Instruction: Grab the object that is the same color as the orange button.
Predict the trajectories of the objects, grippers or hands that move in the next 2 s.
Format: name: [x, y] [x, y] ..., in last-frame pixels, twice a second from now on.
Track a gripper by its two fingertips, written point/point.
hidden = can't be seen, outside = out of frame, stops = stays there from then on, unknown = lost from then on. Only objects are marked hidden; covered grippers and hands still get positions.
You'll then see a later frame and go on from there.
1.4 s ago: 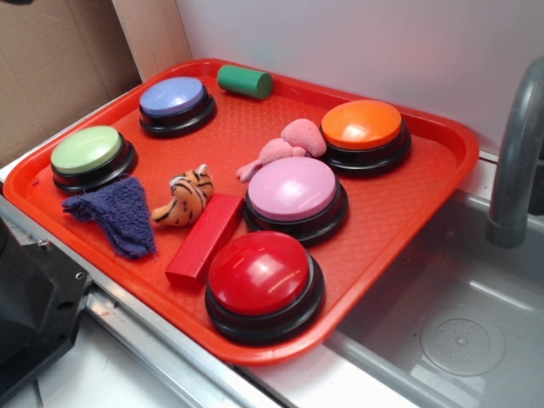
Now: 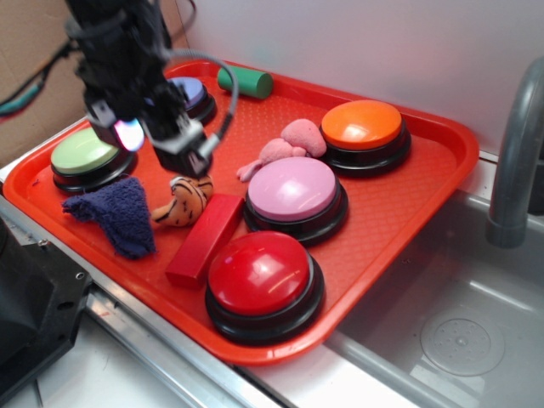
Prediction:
orange striped plush tiger: [185, 199] [185, 199] [172, 185] [156, 167] [146, 156]
robot's right gripper: [139, 147]/[193, 165] [163, 193]/[218, 212] [174, 204]/[212, 216] [166, 206]/[188, 214] [146, 120]/[167, 126]

